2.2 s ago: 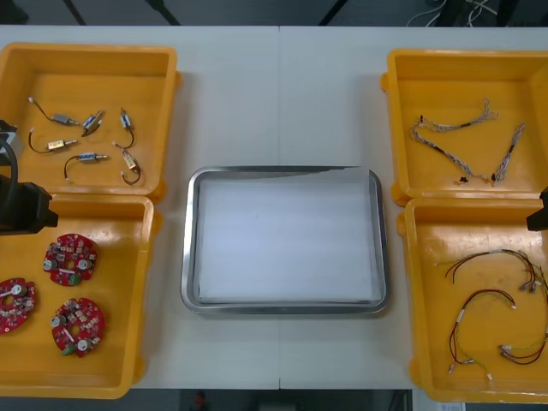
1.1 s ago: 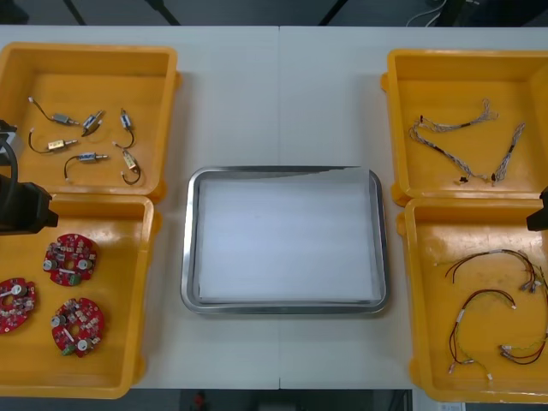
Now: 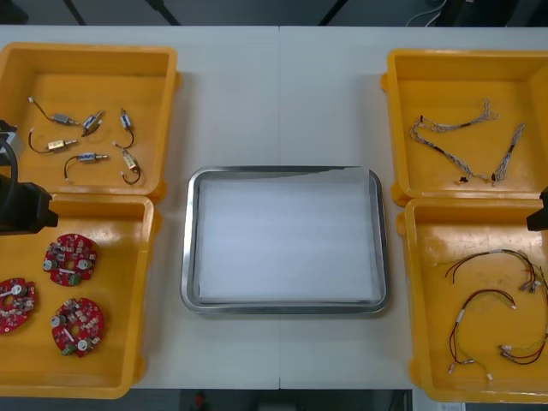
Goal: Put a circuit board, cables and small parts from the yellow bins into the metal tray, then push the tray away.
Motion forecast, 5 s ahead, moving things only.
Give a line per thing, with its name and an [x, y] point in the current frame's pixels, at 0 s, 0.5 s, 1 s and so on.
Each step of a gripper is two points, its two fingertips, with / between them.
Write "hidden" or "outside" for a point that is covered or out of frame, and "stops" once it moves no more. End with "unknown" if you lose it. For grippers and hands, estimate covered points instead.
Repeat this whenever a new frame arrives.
left gripper: [57, 220]/[51, 199] [57, 220]/[51, 199] [57, 220]/[51, 199] [57, 220]/[51, 199] [57, 220]/[51, 199] [57, 220]/[51, 199] [59, 221]/[51, 199] [58, 224]/[48, 201] [43, 231]/[30, 208] [18, 244]/[2, 221] [15, 260]/[0, 237]

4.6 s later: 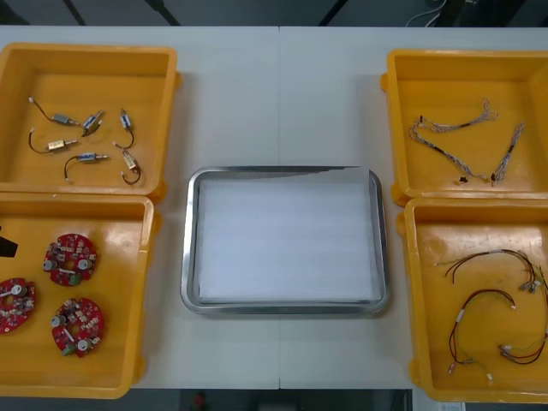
red round circuit board: [10, 305] [10, 305] [10, 305] [10, 305] [10, 305] [10, 306] [9, 307] hidden hidden hidden [7, 241]
red, black and yellow cable: [533, 319] [533, 319] [533, 319] [533, 319] [533, 319] [535, 319] [539, 313] [540, 293] [542, 269] [543, 245] [536, 231]
left gripper: [16, 250]/[0, 227] [15, 262]/[0, 240] [22, 269]/[7, 251] [31, 284]/[18, 268] [33, 290]/[21, 274] [36, 293]/[26, 279] [31, 294]/[25, 285] outside outside outside [37, 229]/[32, 219]

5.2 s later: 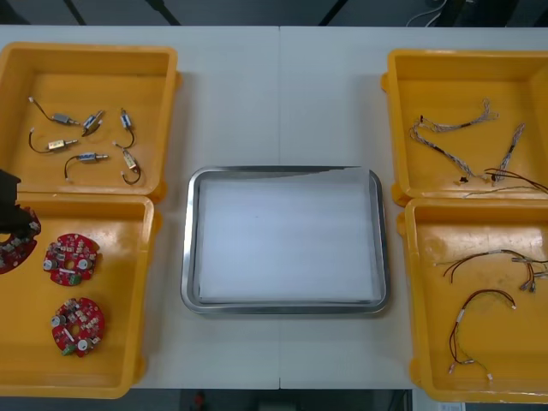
red round circuit board: [11, 241] [91, 220] [169, 222] [218, 245] [226, 245] [233, 257] [236, 261] [235, 263] stops
red, black and yellow cable: [533, 225] [523, 223] [509, 229] stops
left gripper: [37, 229]/[32, 219] [116, 206]/[111, 199] [193, 210]/[189, 202] [239, 235]/[235, 228] [246, 235]/[241, 228] [252, 247]/[248, 239] [255, 252]/[250, 244] [256, 256]/[246, 243] [255, 259]/[245, 242] [248, 259]/[250, 240] [241, 259]/[256, 239]
right gripper: outside [546, 222]/[546, 213] [528, 227]/[533, 218] stops

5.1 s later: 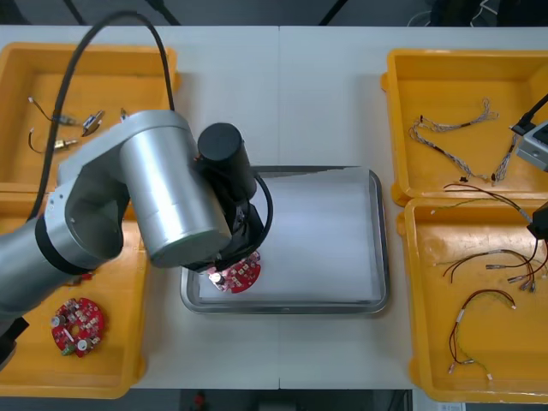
red, black and yellow cable: [509, 229] [490, 235] [419, 241] [369, 258] [340, 271] [326, 277] [320, 279] stops
left gripper: [240, 259]/[257, 239] [160, 223]/[198, 205] [84, 185]/[123, 163] [53, 160]/[86, 131] [35, 142]/[62, 110] [22, 118]/[43, 87] [15, 95]/[32, 66] [30, 96]/[45, 68] [40, 109]/[56, 83] [46, 117]/[61, 92] [55, 125]/[72, 102]
right gripper: [528, 227]/[533, 218] [505, 231]/[511, 223] [433, 235]/[437, 226] [382, 250]/[383, 241] [347, 264]/[348, 256] [333, 272]/[333, 261] [330, 276]/[330, 257] [341, 268]/[343, 236] [369, 224]/[379, 190] [418, 186]/[426, 156] [463, 167]/[468, 134]

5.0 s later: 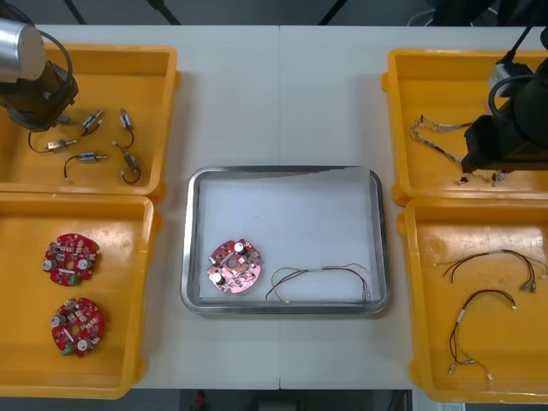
small metal solenoid with wire: [56, 116] [56, 116] [56, 116] [56, 116] [56, 117] [58, 121] [56, 116] [66, 101] [95, 90] [120, 124] [164, 160]
white twisted wire bundle: [508, 155] [508, 155] [508, 155] [508, 155] [508, 155] [508, 155] [507, 155] [510, 156] [518, 158] [530, 149] [523, 133]
left gripper: [55, 125]/[72, 102] [56, 125]/[73, 102] [55, 127]/[73, 104] [51, 132]/[69, 110] [54, 135]/[69, 116] [59, 129]/[68, 122] [57, 125]/[67, 118] [66, 112]/[78, 104] [96, 101]/[110, 93] [119, 136]/[133, 129] [163, 170]/[175, 164]
right gripper: [463, 167]/[468, 134] [494, 155]/[501, 127] [518, 145]/[526, 121] [525, 131]/[533, 110] [512, 134]/[540, 151] [500, 144]/[527, 159] [501, 149]/[519, 159] [509, 150]/[517, 155] [518, 151]/[527, 154] [527, 138]/[535, 140] [521, 124]/[529, 124]

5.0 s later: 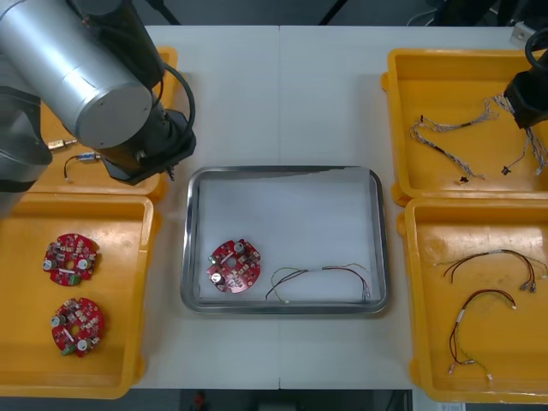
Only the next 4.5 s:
small metal solenoid with wire: [164, 160] [196, 177] hidden hidden hidden hidden [220, 206] stops
white twisted wire bundle: [523, 133] [520, 123] [512, 118] [497, 136] [491, 142] [485, 148] [480, 152] [426, 168] [362, 195] [330, 212]
left gripper: [163, 170]/[175, 164] [195, 187]/[206, 181] [211, 207]/[222, 201] [216, 212]/[226, 205] [212, 215]/[230, 204] [208, 219]/[235, 203] [199, 223]/[233, 203] [151, 160]/[187, 139] [72, 136]/[109, 116] [25, 129]/[55, 106]
right gripper: [521, 124]/[529, 124] [516, 116]/[525, 119] [507, 110]/[515, 116] [494, 131]/[503, 136] [488, 137]/[496, 143] [481, 143]/[490, 149] [475, 147]/[484, 153] [416, 160]/[424, 167] [357, 192]/[360, 189] [326, 211]/[327, 204]

